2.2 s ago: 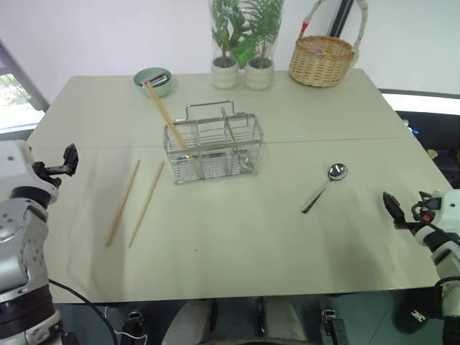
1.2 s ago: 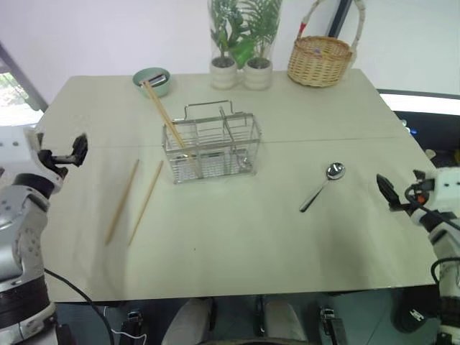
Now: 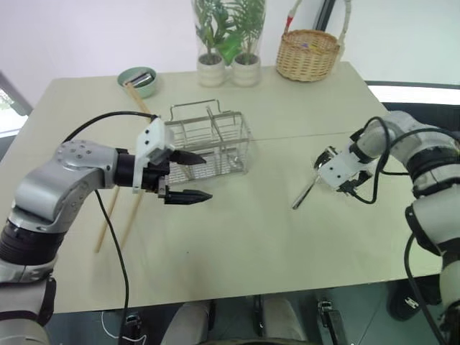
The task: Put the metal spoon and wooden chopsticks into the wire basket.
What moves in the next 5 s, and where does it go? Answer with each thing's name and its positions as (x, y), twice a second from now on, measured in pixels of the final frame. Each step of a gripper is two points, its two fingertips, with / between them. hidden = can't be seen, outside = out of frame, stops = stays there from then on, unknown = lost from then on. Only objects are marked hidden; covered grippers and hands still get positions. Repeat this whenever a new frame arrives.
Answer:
metal spoon: (316, 183) (313, 182) (305, 180) (293, 154) (262, 60) (246, 91) (229, 123) (223, 136) (226, 135) (228, 135) (229, 135)
wooden chopstick: (112, 208) (111, 207) (109, 208) (108, 208) (113, 204) (112, 205) (110, 205) (111, 205) (113, 204) (115, 202) (111, 181)
left gripper: (207, 162)/(213, 196) (203, 159)/(211, 193) (201, 151)/(212, 184) (196, 137)/(209, 169) (174, 111)/(193, 141) (160, 105)/(182, 132) (147, 98)/(172, 124) (119, 101)/(151, 120) (108, 136)/(142, 146) (97, 171)/(134, 172) (94, 156)/(122, 156)
right gripper: (336, 185)/(316, 165) (322, 182)/(311, 172) (310, 178)/(306, 174) (295, 155)/(293, 151) (257, 70)/(258, 66) (258, 73)/(265, 64) (259, 76)/(272, 63) (272, 111)/(282, 86) (276, 158)/(284, 133) (281, 205)/(286, 179) (283, 212)/(288, 186)

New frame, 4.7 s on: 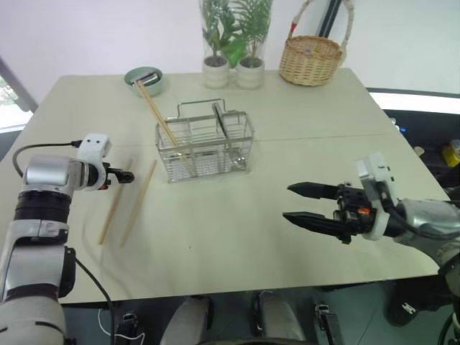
wooden chopstick: (116, 202) (108, 166) (100, 131) (89, 34) (160, 62) (181, 92) (178, 111) (175, 127) stops
left gripper: (95, 178)/(133, 177) (93, 142)/(115, 142) (92, 106)/(98, 106) (62, 0)/(68, 0) (140, 10)/(146, 10) (160, 50)/(170, 51) (95, 44)/(127, 44) (63, 75)/(109, 75) (129, 168)/(165, 170) (137, 169)/(170, 171) (149, 169)/(162, 171)
right gripper: (282, 214)/(287, 188) (284, 211)/(289, 185) (285, 208)/(290, 182) (285, 202)/(292, 176) (285, 193)/(295, 170) (285, 189)/(296, 168) (284, 188)/(293, 166) (282, 187)/(290, 166) (277, 190)/(286, 170) (276, 197)/(284, 175) (277, 196)/(285, 174)

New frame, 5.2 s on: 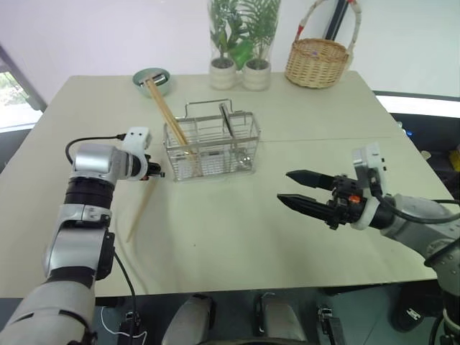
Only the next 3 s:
wooden chopstick: (144, 201) (130, 179) (112, 152) (126, 67) (158, 52) (190, 121) (189, 122)
left gripper: (153, 170)/(159, 170) (133, 146)/(138, 147) (107, 117)/(113, 117) (112, 31)/(118, 31) (142, 13)/(152, 12) (161, 60)/(190, 65) (126, 65)/(157, 96)
right gripper: (277, 196)/(285, 174) (276, 192)/(285, 170) (276, 189)/(284, 167) (280, 179)/(288, 155) (285, 167)/(296, 143) (292, 156)/(304, 136) (301, 155)/(313, 134)

